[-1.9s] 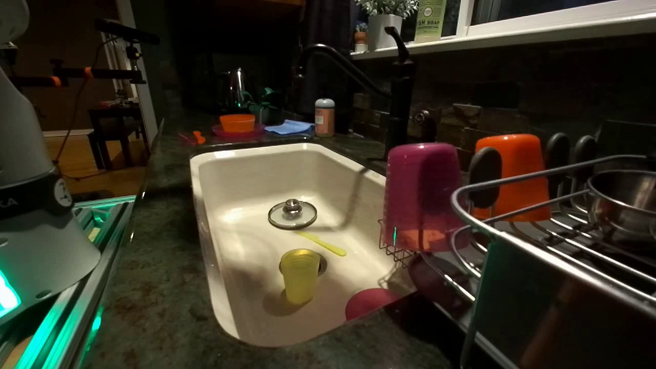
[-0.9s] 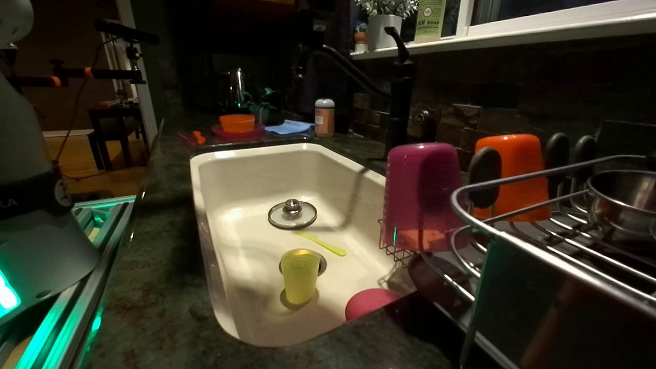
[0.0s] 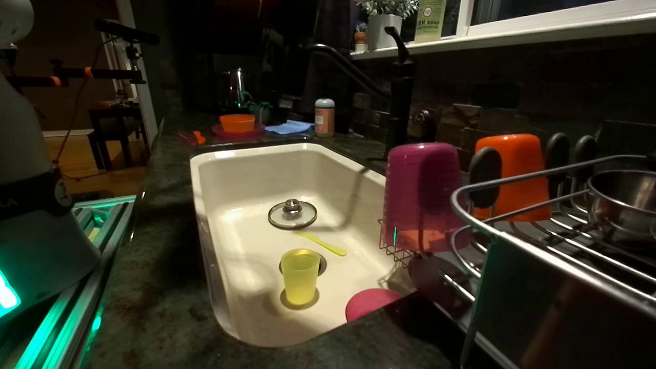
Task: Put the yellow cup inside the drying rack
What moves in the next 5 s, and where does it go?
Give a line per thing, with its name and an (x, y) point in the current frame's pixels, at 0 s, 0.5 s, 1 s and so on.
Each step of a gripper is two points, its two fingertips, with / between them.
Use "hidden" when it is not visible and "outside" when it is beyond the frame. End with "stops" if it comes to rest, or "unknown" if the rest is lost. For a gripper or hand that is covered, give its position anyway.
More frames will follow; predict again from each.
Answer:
gripper: (279, 123)/(265, 102) (312, 142)/(293, 124) (332, 205)/(313, 183) (324, 252)/(317, 225) (324, 251)/(319, 224) (321, 264)/(319, 235) (328, 282)/(326, 253) (319, 289)/(320, 259) (318, 283)/(322, 254) (315, 292)/(320, 262) (313, 295)/(319, 264)

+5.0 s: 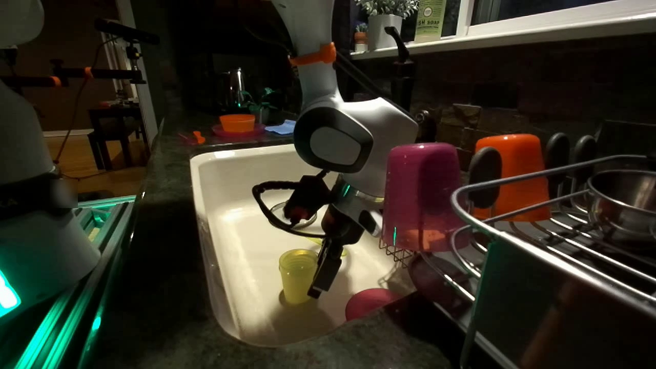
yellow plastic cup: (298, 276) (297, 276) (297, 276) (297, 276) (297, 275) (292, 273) (285, 271) (285, 271) (284, 270) (283, 268) (290, 256)
gripper: (313, 295)/(319, 264) (306, 295)/(313, 265) (303, 294)/(310, 264) (305, 295)/(311, 264) (305, 295)/(311, 267) (302, 291)/(306, 274) (302, 290)/(305, 275) (292, 290)/(301, 260) (282, 289)/(290, 263) (281, 287)/(288, 265) (290, 274)/(296, 252)

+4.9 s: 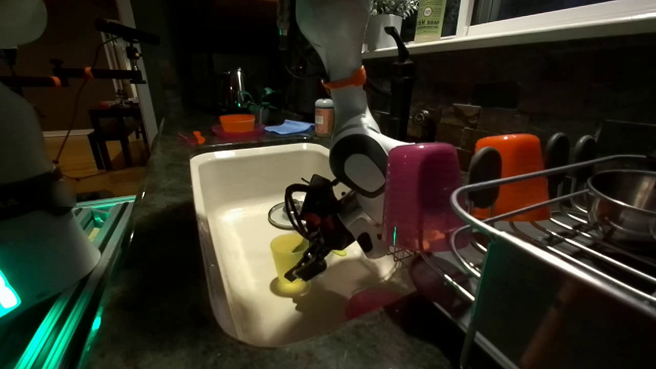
yellow plastic cup: (290, 261) (292, 224) (302, 207) (325, 194) (355, 168) (374, 149) (395, 123) (422, 89) (444, 69) (466, 48) (499, 27)
gripper: (288, 278)/(294, 256) (292, 243)/(297, 224) (305, 223)/(307, 206) (333, 211)/(329, 196) (372, 180)/(360, 170) (398, 151)/(381, 145) (419, 127)/(397, 127) (449, 83)/(420, 94) (482, 40)/(446, 62) (508, 25)/(467, 52) outside/(490, 32)

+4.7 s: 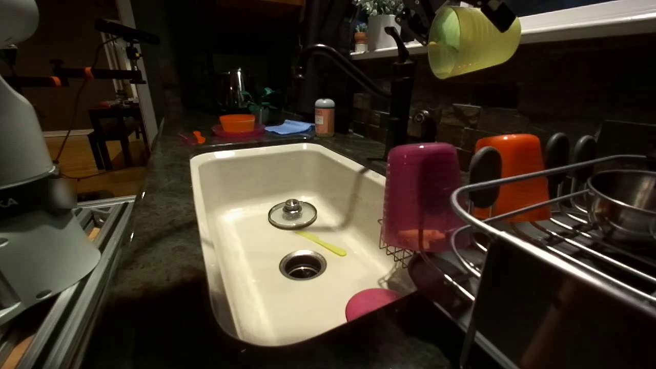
yellow plastic cup: (474, 41) (511, 20) (538, 11) (551, 21) (563, 33) (585, 37) (599, 63) (618, 71) (637, 77) (650, 81) (655, 82)
gripper: (509, 26)/(468, 52) outside/(504, 24) outside/(534, 16) outside/(536, 30) (609, 8)/(551, 41) (633, 8)/(574, 41) (644, 40)/(586, 65) outside/(612, 69) outside/(641, 73) outside outside

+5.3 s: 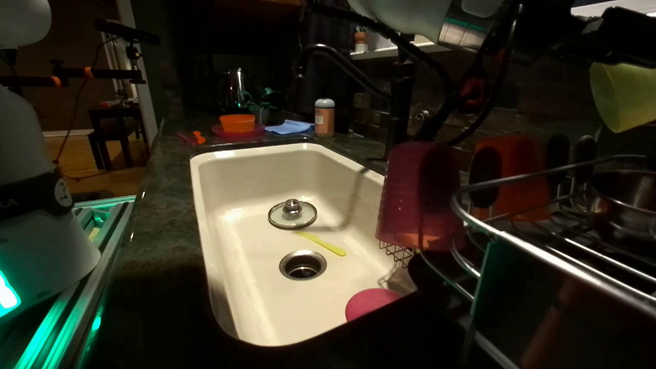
yellow plastic cup: (652, 83) (644, 87) (632, 94) (632, 99) (630, 101) (628, 107) (625, 107) (612, 118) (586, 154) (577, 171) (576, 171)
gripper: outside outside outside/(643, 87) outside/(648, 93) outside/(648, 94) outside/(652, 99) outside/(651, 98) (653, 99)/(630, 103) (619, 119)/(600, 119) (622, 91)/(600, 94) (584, 81)/(564, 88)

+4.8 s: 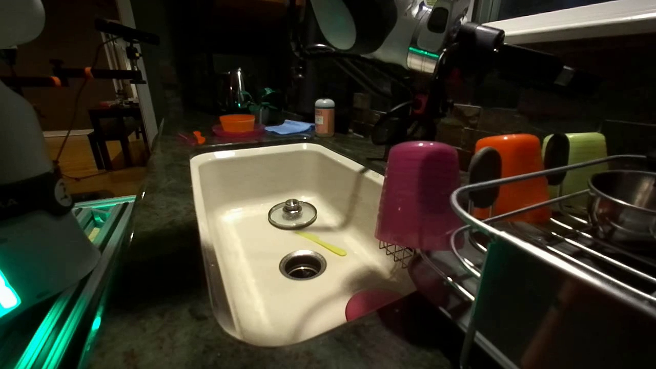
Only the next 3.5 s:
gripper: (601, 85)/(583, 90) (584, 72)/(552, 86) (553, 97)/(513, 118) outside/(546, 16) outside outside outside outside

